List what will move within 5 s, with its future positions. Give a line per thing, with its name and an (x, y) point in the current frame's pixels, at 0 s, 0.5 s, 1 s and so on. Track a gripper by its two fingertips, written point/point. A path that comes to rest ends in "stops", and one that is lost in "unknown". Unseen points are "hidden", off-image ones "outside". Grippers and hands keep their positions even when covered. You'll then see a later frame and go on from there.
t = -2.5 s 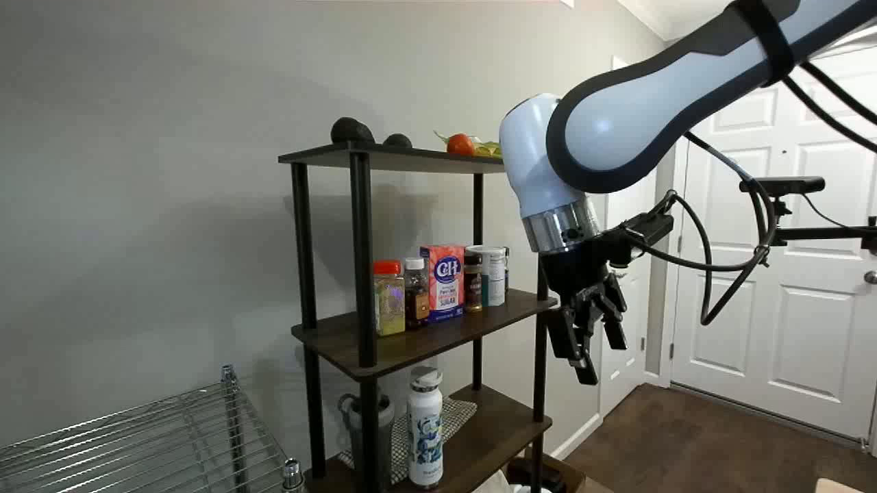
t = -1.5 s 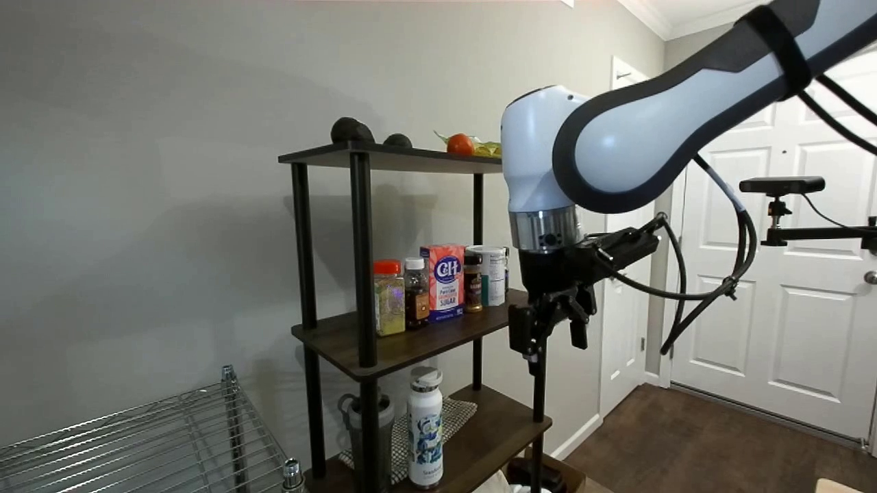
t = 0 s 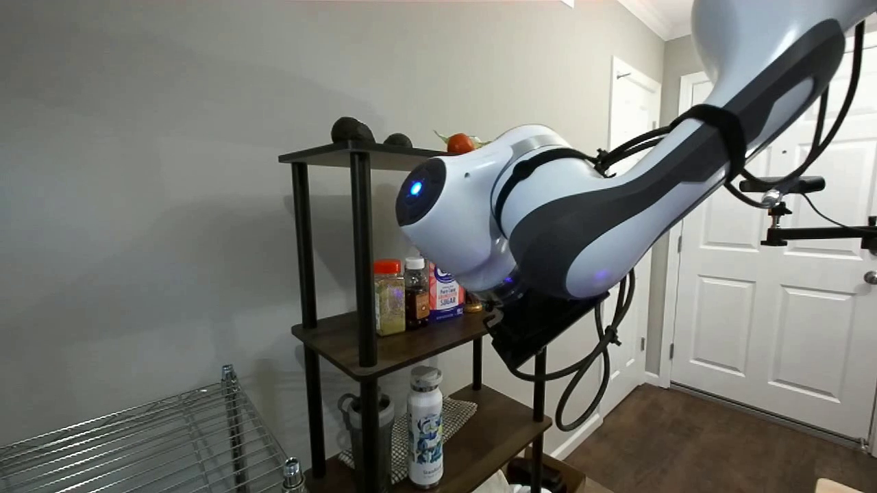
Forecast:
gripper: (573, 304)/(529, 337) (570, 297)/(533, 336) (561, 289)/(527, 327) (547, 305)/(505, 330) (532, 321)/(486, 334) (518, 317)/(473, 325) (503, 296)/(457, 302) (500, 296)/(454, 302) (492, 293)/(447, 297) (472, 280)/(428, 280) (486, 282)/(446, 280)

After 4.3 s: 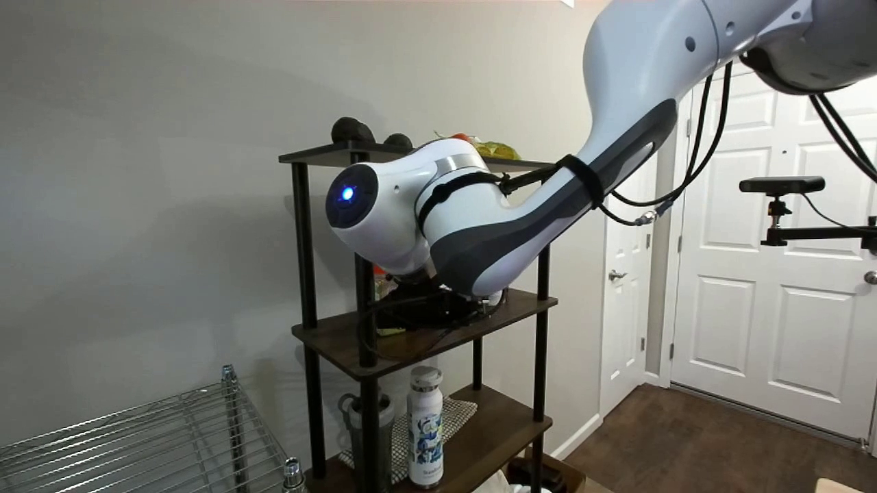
gripper: (475, 283)/(431, 286) (481, 281)/(439, 281) (485, 282)/(444, 279) (475, 273)/(435, 270) (464, 251)/(424, 248) (460, 256)/(420, 252) (460, 260)/(422, 251) stops

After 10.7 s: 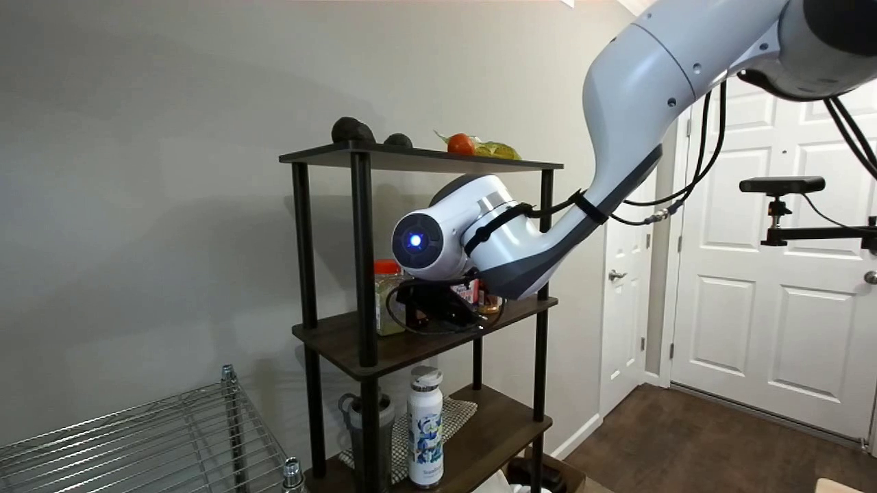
gripper: (479, 272)/(442, 258) (480, 273)/(444, 259) (483, 273)/(446, 260) (493, 277)/(455, 264) (493, 279)/(455, 267) (490, 276)/(452, 266) (485, 271)/(446, 262) (480, 270)/(448, 263) (471, 268)/(457, 265) (464, 267)/(463, 267) (461, 268)/(461, 268)

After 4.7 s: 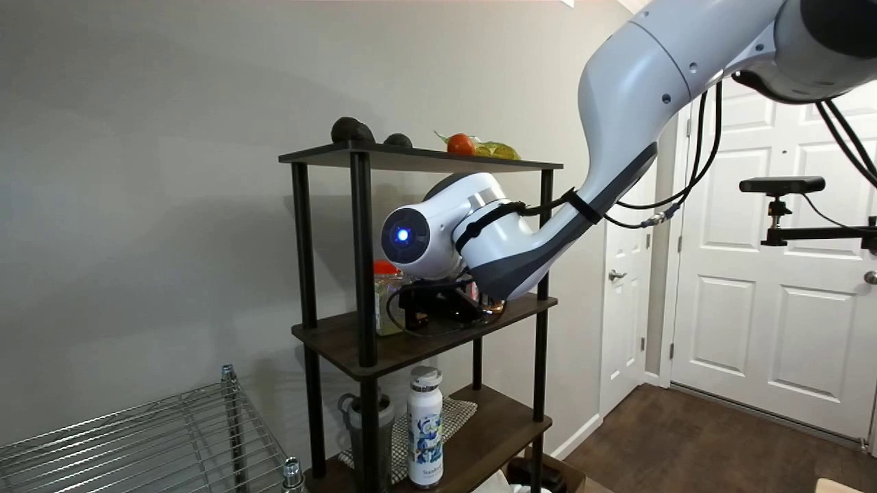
gripper: (464, 267)/(463, 267) (459, 270)/(459, 270) (467, 272)/(454, 269) (483, 272)/(452, 265) (489, 271)/(451, 263) (489, 265)/(452, 257) (488, 262)/(451, 255) (484, 262)/(458, 257) (478, 261)/(463, 258) (477, 261)/(462, 259) (471, 262)/(455, 260)

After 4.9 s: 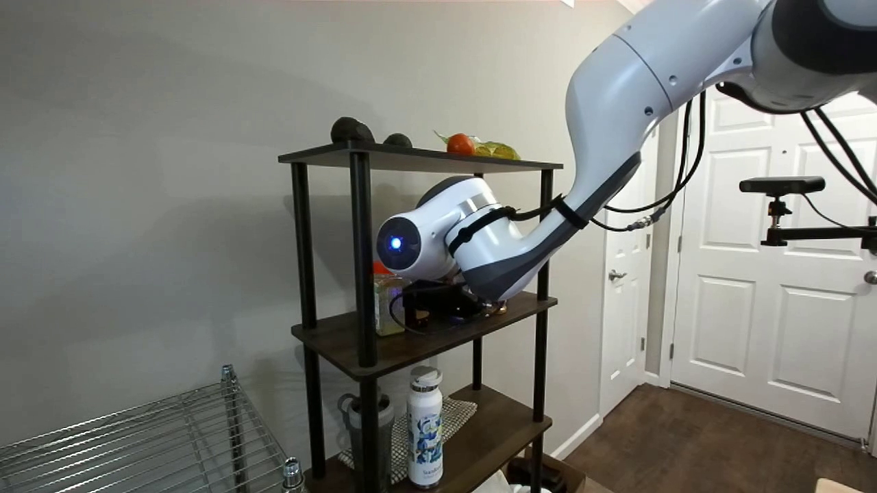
gripper: (472, 262)/(457, 259) (467, 263)/(452, 261) (466, 264)/(450, 262) (466, 266)/(449, 265) (468, 270)/(450, 269) (479, 276)/(460, 274) (497, 293)/(476, 290) (510, 314)/(487, 311) (516, 323)/(492, 319) (524, 313)/(499, 309) (527, 293)/(502, 288)

